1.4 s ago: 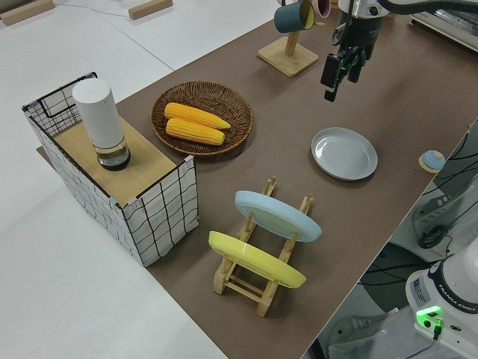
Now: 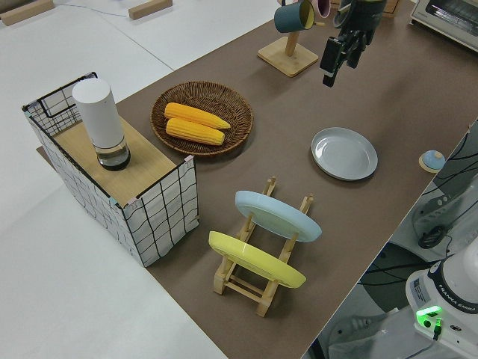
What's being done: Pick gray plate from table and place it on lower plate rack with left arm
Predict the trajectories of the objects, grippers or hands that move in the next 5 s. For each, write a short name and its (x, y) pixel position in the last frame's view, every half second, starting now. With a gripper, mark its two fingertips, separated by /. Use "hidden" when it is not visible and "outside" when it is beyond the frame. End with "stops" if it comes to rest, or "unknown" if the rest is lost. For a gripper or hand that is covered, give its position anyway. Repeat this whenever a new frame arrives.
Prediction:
gray plate: (344, 154) (344, 154) (344, 154) (344, 154) (344, 154) (344, 154) (343, 155) (343, 155) (344, 153) (346, 152) (356, 141)
black robot gripper: (328, 85)/(352, 66) (323, 116)/(346, 97) (318, 148)/(340, 128) (314, 174)/(335, 154) (312, 178)/(333, 159) (312, 180)/(333, 162) (316, 177)/(329, 166) (321, 172)/(324, 169) (325, 169)/(328, 165) (328, 165)/(331, 161) (338, 153)/(341, 149)

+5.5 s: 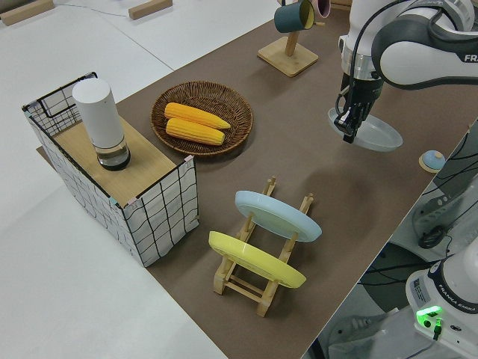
gray plate: (365, 129) (366, 123) (354, 127) (336, 132) (321, 132) (308, 138) (300, 150) (295, 158) (290, 164) (286, 171) (286, 176)
black robot gripper: (348, 141)/(351, 137) (350, 133)/(353, 128) (343, 133)/(345, 129) (334, 135)/(336, 131) (328, 133)/(329, 129) (322, 137)/(323, 133) (319, 146)/(319, 142) (315, 154)/(315, 150) (311, 162)/(311, 158) (307, 169)/(306, 166) (309, 176)/(308, 172)

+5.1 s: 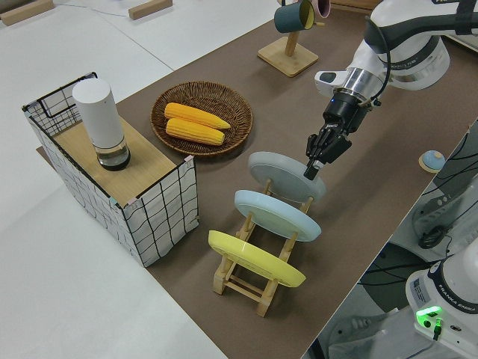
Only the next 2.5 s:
black robot gripper: (309, 177)/(308, 174) (315, 176)/(305, 170) (320, 174)/(301, 167) (322, 147)/(307, 139) (323, 116)/(314, 107) (343, 92)/(342, 82)

